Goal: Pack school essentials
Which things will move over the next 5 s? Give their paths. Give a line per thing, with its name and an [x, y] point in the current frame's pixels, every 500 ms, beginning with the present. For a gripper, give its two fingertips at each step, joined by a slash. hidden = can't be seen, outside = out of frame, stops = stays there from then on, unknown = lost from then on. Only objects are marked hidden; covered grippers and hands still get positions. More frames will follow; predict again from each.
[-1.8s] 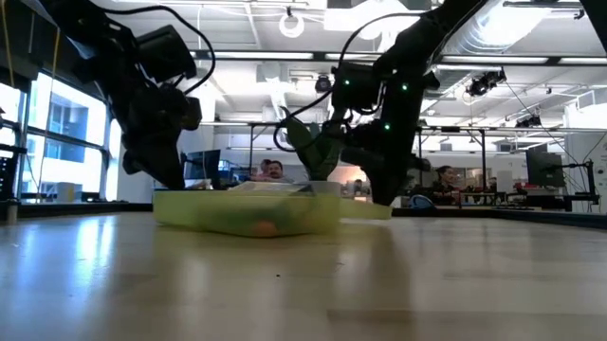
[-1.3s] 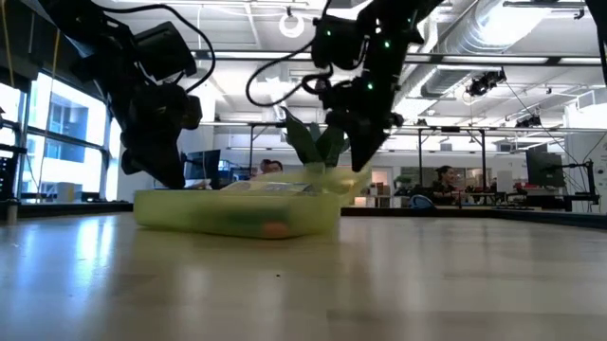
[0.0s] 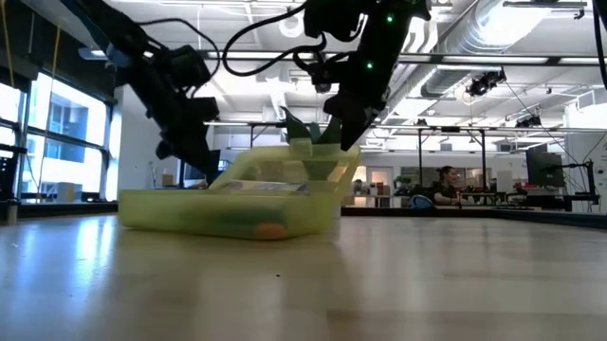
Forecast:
translucent yellow-green pencil case: [245, 196] [244, 194] [243, 192] [243, 190] [242, 190] [242, 190] [242, 190] [243, 188] [251, 177] [250, 167] [254, 183]
robot's left gripper: [205, 161]/[207, 159] [223, 173]/[225, 170] [229, 165]/[229, 160] [229, 162]/[229, 157] [229, 162]/[229, 158] [229, 162]/[229, 158] [229, 162]/[229, 158] [229, 163]/[229, 158] [231, 157]/[231, 152] [222, 160]/[221, 154] [220, 171]/[218, 165]
robot's right gripper: [345, 148]/[345, 148] [337, 141]/[337, 141] [334, 136]/[334, 136] [331, 137]/[332, 135] [315, 110]/[319, 105] [289, 86]/[293, 101] [262, 101]/[262, 103] [264, 200]/[264, 200] [272, 208]/[272, 208] stops

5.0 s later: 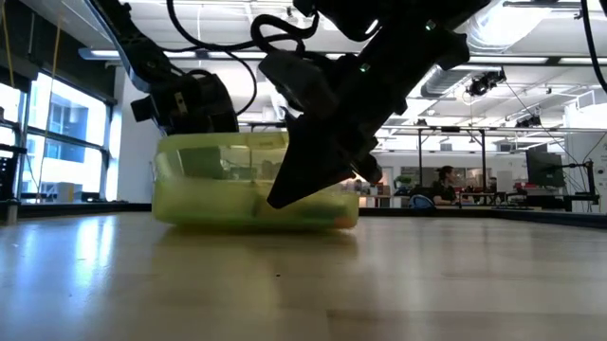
translucent yellow-green pencil case: [254, 183] [262, 185] [261, 192] [261, 197] [257, 202] [255, 204] [255, 205] [254, 205] [252, 206] [254, 206] [258, 205]
robot's left gripper: [220, 171]/[218, 165] [218, 172]/[216, 167] [219, 175]/[216, 170] [219, 175]/[217, 170] [222, 166]/[221, 162] [212, 157]/[210, 153] [203, 170]/[201, 167] [201, 175]/[200, 173] [202, 176]/[201, 174] [200, 177]/[199, 174] [218, 136]/[217, 132]
robot's right gripper: [272, 204]/[272, 204] [286, 209]/[286, 209] [304, 129]/[304, 129] [290, 141]/[290, 141] [294, 180]/[294, 180] [295, 187]/[295, 187] [294, 186]/[294, 186] [295, 187]/[295, 187] [294, 186]/[294, 186] [297, 187]/[297, 187] [298, 147]/[298, 147]

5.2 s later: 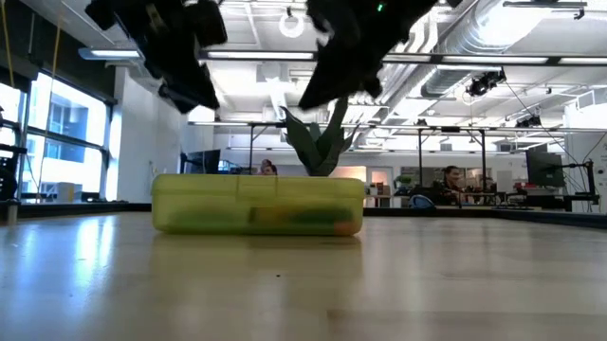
robot's left gripper: [217, 103]/[215, 99] [190, 21]/[186, 15] [158, 57]/[153, 50] [145, 51]/[138, 44] [145, 53]/[139, 47] stops
robot's right gripper: [301, 112]/[301, 112] [348, 45]/[348, 45] [421, 41]/[421, 41] [457, 30]/[457, 30] [463, 74]/[463, 74] [461, 102]/[461, 102] [461, 127]/[461, 127] stops

